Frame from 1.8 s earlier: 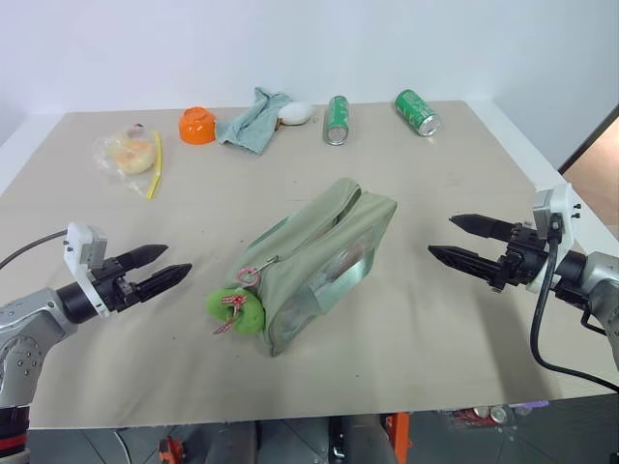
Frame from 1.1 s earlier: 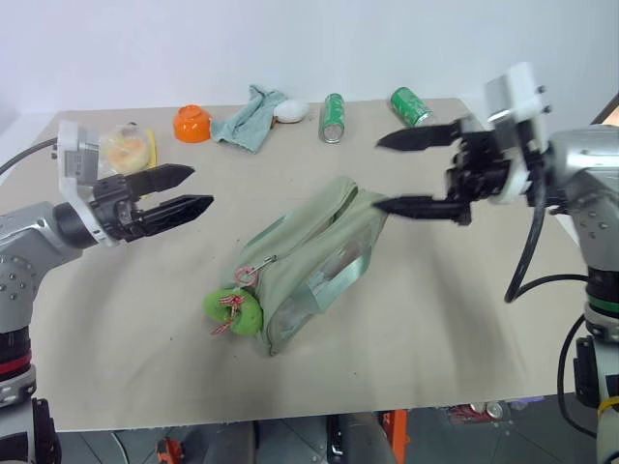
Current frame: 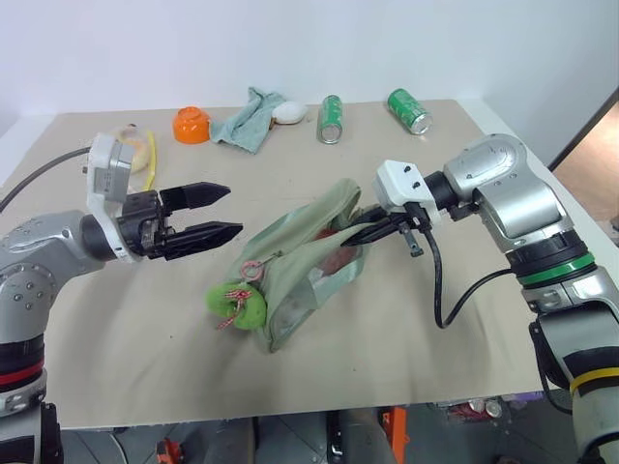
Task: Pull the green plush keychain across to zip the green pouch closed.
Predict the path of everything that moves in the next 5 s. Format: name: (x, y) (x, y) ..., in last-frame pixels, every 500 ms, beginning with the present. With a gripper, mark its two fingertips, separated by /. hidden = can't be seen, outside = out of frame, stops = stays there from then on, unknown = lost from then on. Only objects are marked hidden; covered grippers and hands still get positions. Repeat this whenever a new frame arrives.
green zip pouch: (299, 263) (301, 220) (304, 207) (302, 205) (298, 223) (295, 235) stops
green plush keychain: (237, 304) (221, 231) (220, 191) (220, 179) (211, 202) (207, 224) (209, 225) (208, 223) (206, 222) (204, 221) (202, 212)
left gripper: (231, 189)/(244, 226) (223, 183)/(238, 217) (218, 180)/(233, 213) (201, 186)/(218, 221) (189, 195)/(207, 228) (199, 178)/(216, 215) (214, 166)/(229, 204) (211, 170)/(227, 200) (177, 192)/(197, 210) (175, 208)/(191, 220) (195, 203)/(202, 213)
right gripper: (344, 230)/(339, 246) (344, 198)/(338, 211) (340, 189)/(335, 199) (339, 189)/(333, 198) (330, 200)/(323, 224) (355, 180)/(352, 216) (376, 184)/(372, 216) (372, 204)/(368, 222) (370, 209)/(365, 219) stops

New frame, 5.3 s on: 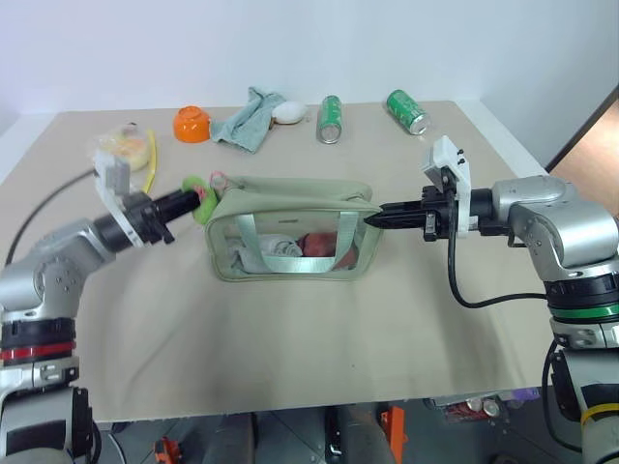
green plush keychain: (200, 198) (227, 154) (262, 179) stops
left gripper: (196, 192)/(199, 200) (222, 144)/(226, 151) (264, 151)/(268, 176) (226, 128)/(239, 175) (191, 173)/(210, 210) (203, 223)/(215, 240) (219, 229)/(226, 234) stops
right gripper: (368, 211)/(363, 220) (367, 211)/(361, 219) (366, 212)/(360, 220) (361, 211)/(356, 220) (359, 211)/(353, 220) (359, 212)/(354, 220) (366, 209)/(356, 227) (354, 183)/(345, 215) (328, 141)/(324, 186) (298, 139)/(303, 188) (278, 161)/(288, 205)

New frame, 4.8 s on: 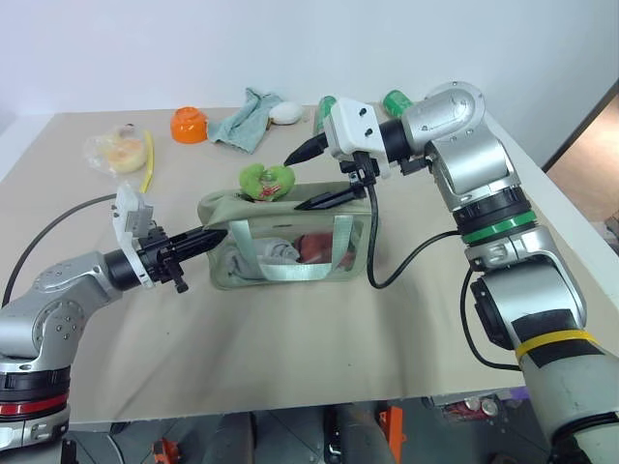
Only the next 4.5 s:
green zip pouch: (287, 235) (286, 234) (286, 234) (286, 235) (286, 235) (289, 233) (294, 227) stops
green plush keychain: (267, 182) (264, 181) (265, 183) (264, 183) (258, 182) (271, 154) (338, 129) (411, 157) (399, 210) (392, 228)
left gripper: (222, 228)/(228, 232) (221, 229)/(226, 233) (220, 229)/(226, 233) (220, 230)/(226, 234) (219, 229)/(225, 233) (221, 226)/(227, 230) (226, 224)/(232, 227) (236, 227)/(242, 230) (236, 229)/(242, 233) (231, 229)/(237, 233)
right gripper: (283, 164)/(293, 209) (269, 156)/(280, 200) (275, 144)/(286, 190) (268, 155)/(279, 199) (269, 173)/(273, 188) (285, 151)/(286, 158) (355, 126)/(356, 132) (422, 157)/(423, 162) (398, 213)/(398, 218) (391, 233)/(387, 249)

